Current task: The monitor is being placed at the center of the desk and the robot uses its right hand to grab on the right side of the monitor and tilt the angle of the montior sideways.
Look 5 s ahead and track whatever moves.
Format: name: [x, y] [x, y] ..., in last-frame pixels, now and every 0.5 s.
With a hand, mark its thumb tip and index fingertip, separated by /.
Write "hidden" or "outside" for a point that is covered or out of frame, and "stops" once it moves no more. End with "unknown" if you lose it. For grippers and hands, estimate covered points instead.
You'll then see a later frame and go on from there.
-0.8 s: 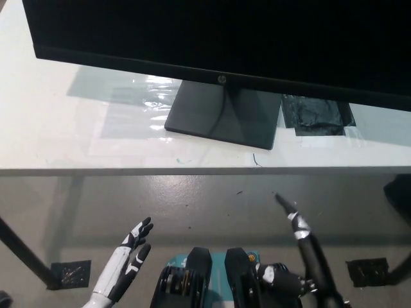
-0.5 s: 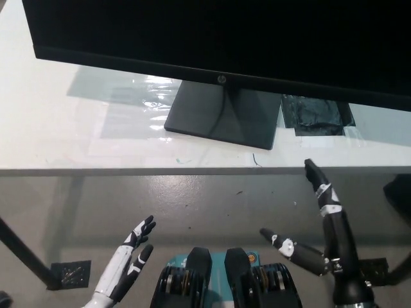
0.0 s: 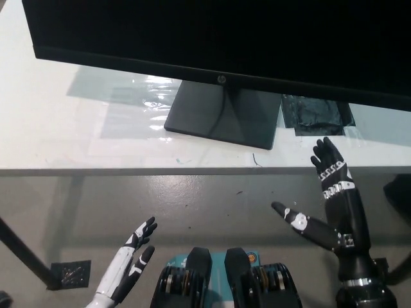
black computer monitor: [223, 53] [223, 53] [223, 53] [223, 53] [223, 53] [223, 53] [223, 53] [221, 52] [217, 48] [215, 45] [217, 44]
right robot hand: [273, 205]/[326, 138] [283, 177]/[330, 135] [293, 149]/[328, 130] [307, 118]/[321, 113] [319, 90]/[320, 92] [318, 81]/[315, 91] [312, 86]/[311, 92] [311, 84]/[311, 90] [308, 72]/[310, 80] [303, 51]/[308, 66] [306, 53]/[314, 64]

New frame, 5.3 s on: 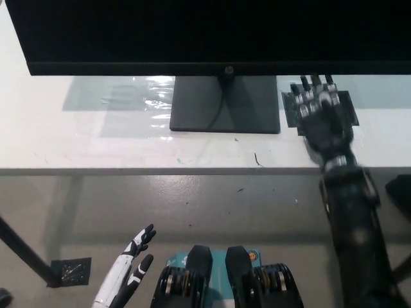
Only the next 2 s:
right robot hand: [315, 78]/[328, 74] [326, 181]/[346, 150] [310, 254]/[346, 189] [281, 278]/[320, 202] [268, 280]/[298, 214]

